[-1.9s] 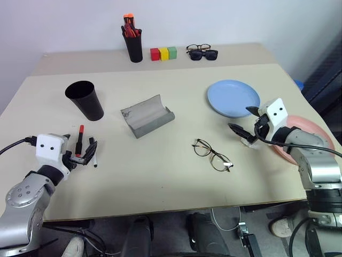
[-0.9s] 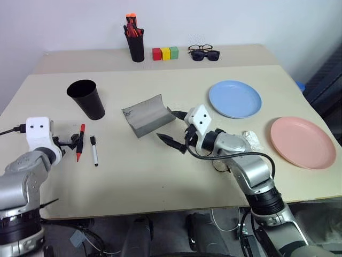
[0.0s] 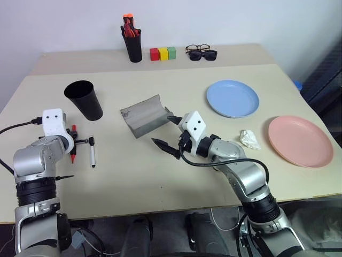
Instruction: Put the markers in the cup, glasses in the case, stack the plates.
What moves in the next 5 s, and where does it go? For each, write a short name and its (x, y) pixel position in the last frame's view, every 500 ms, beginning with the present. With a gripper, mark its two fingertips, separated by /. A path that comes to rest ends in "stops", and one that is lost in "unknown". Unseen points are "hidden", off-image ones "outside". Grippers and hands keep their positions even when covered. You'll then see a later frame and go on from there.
red and black marker: (73, 144) (28, 33) (74, 56) (79, 74) (85, 92) (86, 96) (87, 96) (90, 95) (90, 95) hidden hidden
white marker with black cap: (93, 152) (98, 148) (93, 152) (93, 152) (93, 152) (93, 152) (83, 133) (52, 60) (76, 71) hidden (85, 100)
left gripper: (70, 133)/(75, 133) (20, 25)/(26, 24) (70, 47)/(75, 46) (61, 76)/(72, 76) (52, 104)/(69, 106) (75, 137)/(96, 138) (78, 118)/(83, 117) (45, 42)/(51, 40) (69, 55)/(74, 54) (68, 65)/(84, 64) (110, 69)/(132, 82)
right gripper: (151, 138)/(166, 117) (144, 115)/(163, 95) (146, 97)/(167, 80) (146, 101)/(166, 83) (146, 105)/(165, 87) (141, 112)/(159, 92) (140, 120)/(156, 99) (137, 122)/(154, 100) (135, 120)/(152, 98) (135, 120)/(151, 97) (151, 123)/(166, 100)

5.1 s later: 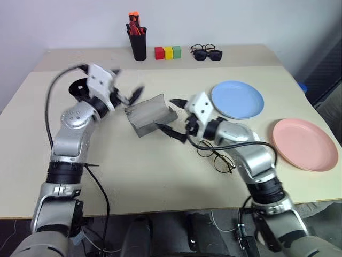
gray glasses case: (151, 116) (149, 116) (159, 121) (161, 140) (161, 140) (161, 140) (161, 140) (164, 140) (164, 140) (160, 146) (156, 157)
round thin-framed glasses: (215, 156) (213, 155) (213, 155) (213, 155) (215, 152) (207, 141) (179, 143) (163, 145) (164, 145) (161, 147) hidden
left gripper: (120, 70)/(144, 86) (149, 119)/(158, 129) (157, 133)/(160, 137) (161, 139)/(162, 154) (142, 138)/(150, 152) (124, 140)/(134, 152) (115, 141)/(127, 151) (114, 126)/(125, 134) (158, 109)/(161, 112) (165, 121)/(166, 125) (155, 143)/(157, 148)
right gripper: (154, 123)/(169, 100) (181, 135)/(192, 112) (185, 140)/(197, 119) (208, 156)/(219, 136) (213, 149)/(214, 146) (207, 139)/(209, 136) (180, 142)/(182, 139) (158, 144)/(167, 134) (188, 155)/(196, 134) (197, 148)/(209, 130) (204, 131)/(218, 114)

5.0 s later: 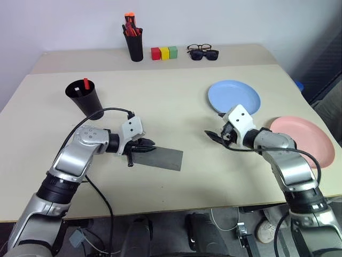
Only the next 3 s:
red and black marker: (89, 96) (89, 96) (98, 94) (89, 96) stops
white marker with black cap: (85, 100) (85, 100) (93, 98) (85, 100) stops
blue plate: (234, 99) (235, 98) (273, 98) (305, 141) (308, 143) (308, 143) (305, 142)
crumpled white tissue: hidden (250, 140) (260, 143) (250, 140) (254, 140) hidden hidden
left gripper: (155, 143)/(157, 148) (149, 133)/(151, 137) (180, 138)/(182, 142) (194, 135)/(197, 139) (186, 133)/(189, 137) (182, 133)/(184, 137) (143, 117)/(146, 119)
right gripper: (204, 131)/(218, 114) (221, 116)/(226, 109) (256, 121)/(260, 114) (273, 146)/(279, 139) (247, 145)/(256, 137) (275, 136)/(281, 132) (259, 110)/(283, 101)

